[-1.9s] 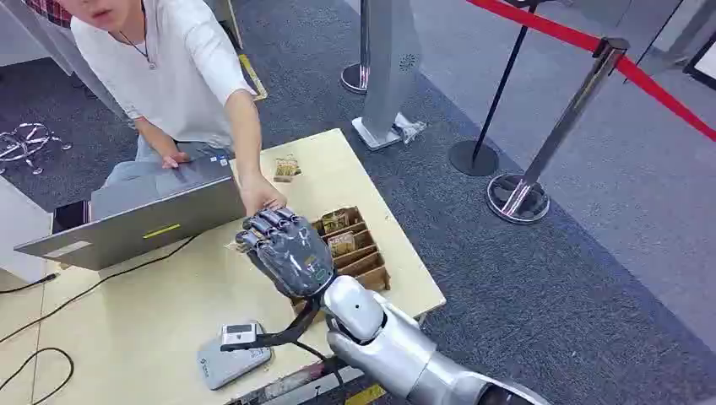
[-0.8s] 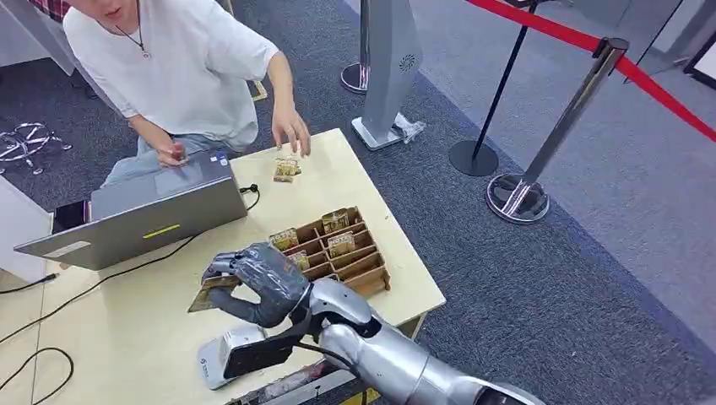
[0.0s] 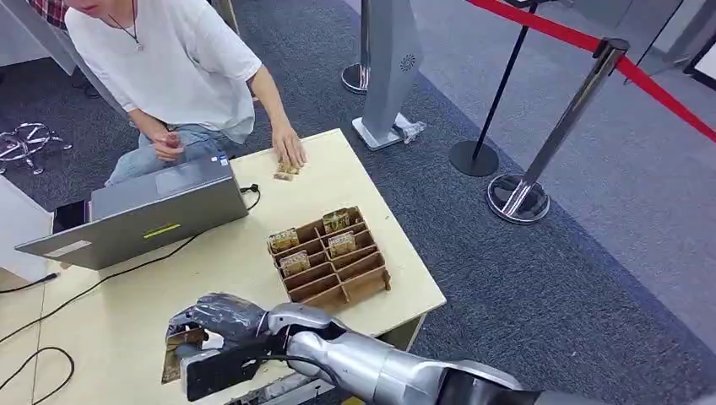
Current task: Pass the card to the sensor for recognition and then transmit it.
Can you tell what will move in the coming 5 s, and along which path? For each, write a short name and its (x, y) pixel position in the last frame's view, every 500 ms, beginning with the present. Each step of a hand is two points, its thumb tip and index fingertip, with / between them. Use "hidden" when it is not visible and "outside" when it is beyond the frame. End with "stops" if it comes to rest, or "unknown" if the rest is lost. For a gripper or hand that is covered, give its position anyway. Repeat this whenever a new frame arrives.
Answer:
yellow printed card: (180, 356) (195, 360) (207, 362) (216, 364) (215, 360) (204, 374) (195, 357) (199, 343) (209, 336) (213, 334) (216, 336)
robot hand: (181, 351)/(169, 335) (190, 361)/(180, 342) (204, 363)/(193, 346) (213, 362)/(200, 347) (213, 361)/(200, 345) (202, 362)/(189, 348) (193, 345)/(179, 330) (198, 333)/(184, 319) (207, 330)/(193, 317) stops
human hand on the right: (279, 162)/(288, 167) (300, 156)/(307, 160) (298, 160)/(305, 163) (295, 165)/(304, 167) (294, 170)/(304, 171) (284, 152)/(298, 155) (275, 148)/(267, 159) (264, 159)/(245, 173) (272, 172)/(262, 186) (268, 175)/(264, 188) (264, 175)/(261, 188)

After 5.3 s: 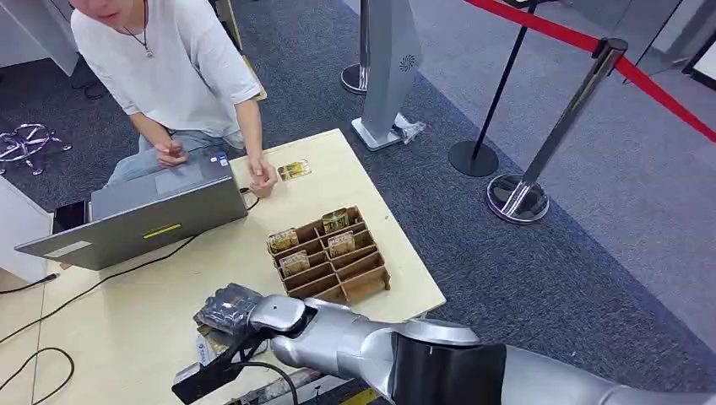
yellow printed card: (218, 338) (221, 339) (223, 342) (224, 343) (214, 337) (184, 321) (174, 260) (196, 205) (222, 186) (250, 166) (288, 146)
robot hand: (210, 332)/(197, 320) (214, 332)/(200, 320) (215, 334)/(201, 321) (216, 336)/(201, 323) (208, 331)/(194, 318) (181, 318)/(168, 302) (175, 261)/(167, 243) (196, 211)/(189, 195) (216, 191)/(206, 172) (216, 194)/(210, 149) (198, 220)/(204, 142)
human hand on the right: (263, 175)/(260, 188) (263, 175)/(260, 188) (263, 175)/(260, 188) (263, 175)/(260, 188) (264, 175)/(260, 188) (265, 175)/(260, 187) (268, 154)/(256, 169) (271, 156)/(252, 171) (267, 168)/(244, 182) (264, 160)/(252, 171) (284, 146)/(292, 151)
human hand on the left: (179, 149)/(185, 158) (149, 70)/(151, 67) (131, 38)/(130, 30) (126, 50)/(122, 42) (147, 118)/(146, 119) (162, 149)/(165, 157) (168, 155)/(165, 165) (173, 159)/(165, 170) (176, 161)/(168, 171) (179, 162)/(172, 174) (179, 163)/(173, 178)

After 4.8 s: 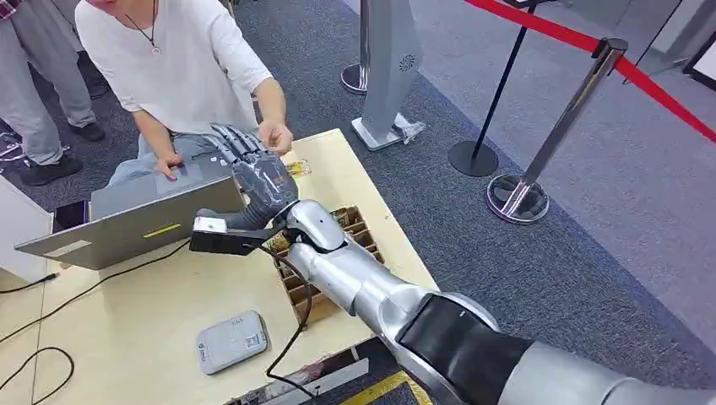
yellow printed card: (272, 145) (312, 147) (309, 153) (307, 151) (298, 158) (292, 163) (276, 155) (277, 143) (295, 153) (315, 169) (326, 178)
yellow and green printed card: (293, 170) (293, 170) (293, 170) (293, 170) (293, 170) (291, 170) (276, 158) (277, 145) (295, 155) (315, 171) (326, 180)
robot hand: (200, 213)/(205, 135) (196, 230)/(202, 152) (234, 245)/(235, 163) (274, 274)/(272, 196) (298, 267)/(293, 194) (324, 262)/(305, 196) (333, 246)/(319, 213) (333, 245)/(325, 228) stops
human hand on the right: (266, 144)/(274, 150) (310, 148)/(319, 153) (303, 154)/(315, 157) (301, 151)/(314, 154) (286, 153)/(301, 162) (269, 158)/(287, 170) (261, 158)/(277, 161) (270, 147)/(281, 154) (288, 156)/(299, 162) (306, 170)/(319, 174) (314, 178)/(328, 181)
human hand on the left: (180, 163)/(174, 178) (178, 163)/(170, 179) (178, 163)/(170, 179) (176, 161)/(167, 176) (176, 160)/(166, 172) (176, 159)/(166, 170) (174, 158)/(164, 170) (178, 157)/(170, 167) (189, 156)/(181, 165) (201, 156)/(194, 163) (212, 154)/(204, 162)

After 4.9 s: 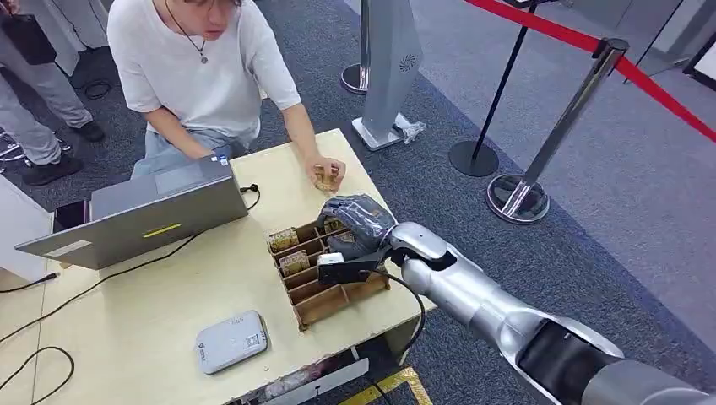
yellow printed card: (326, 178) (326, 178) (326, 178) (326, 178) (326, 178) (326, 178) (326, 178) (326, 178) (328, 174) (325, 163) (310, 155)
yellow and green printed card: (326, 180) (326, 180) (326, 180) (326, 180) (326, 180) (326, 180) (326, 180) (327, 179) (328, 175) (325, 166) (310, 157)
robot hand: (329, 241)/(320, 227) (333, 243)/(325, 228) (337, 245)/(330, 229) (338, 246)/(324, 219) (340, 243)/(331, 229) (337, 246)/(331, 230) (337, 247)/(329, 229) (338, 247)/(328, 232) (339, 248)/(329, 231) (338, 244)/(334, 234) (337, 238)/(332, 228)
human hand on the right: (314, 178)/(328, 181) (315, 178)/(328, 182) (315, 179)/(329, 182) (315, 179)/(329, 182) (315, 179)/(329, 182) (315, 179)/(329, 182) (315, 179)/(329, 182) (317, 182)/(329, 186) (324, 176)/(334, 183) (337, 158)/(334, 170) (330, 156)/(314, 169)

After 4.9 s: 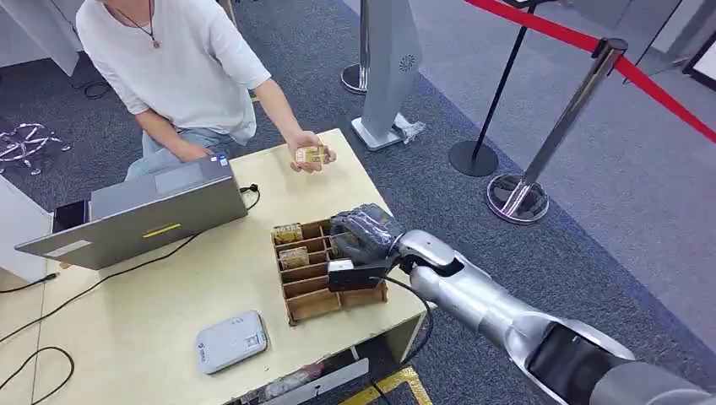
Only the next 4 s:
yellow printed card: (312, 154) (302, 157) (293, 163) (285, 177) (277, 192) hidden hidden hidden (277, 133)
yellow and green printed card: (312, 157) (302, 160) (293, 165) (285, 180) (277, 194) hidden hidden hidden (279, 134)
pale yellow printed card: (346, 241) (341, 229) (337, 220) hidden hidden hidden hidden hidden (275, 133)
robot hand: (338, 241)/(333, 230) (333, 229)/(328, 219) (325, 219)/(319, 208) (308, 215)/(298, 202) (290, 210)/(277, 196) (273, 203)/(258, 186) (258, 203)/(236, 181) (246, 218)/(217, 178) (239, 230)/(211, 169)
human hand on the right: (332, 156)/(317, 168) (323, 160)/(306, 172) (314, 165)/(296, 177) (307, 175)/(286, 192) (300, 184)/(277, 206) (283, 182)/(260, 204) (268, 177)/(243, 197) (266, 159)/(253, 173) (271, 136)/(277, 144)
human hand on the left: (211, 152)/(202, 160) (210, 152)/(201, 160) (209, 151)/(200, 160) (210, 152)/(200, 160) (210, 152)/(199, 160) (203, 148)/(199, 157) (195, 147)/(193, 158) (190, 154)/(184, 168) (189, 159)/(182, 176)

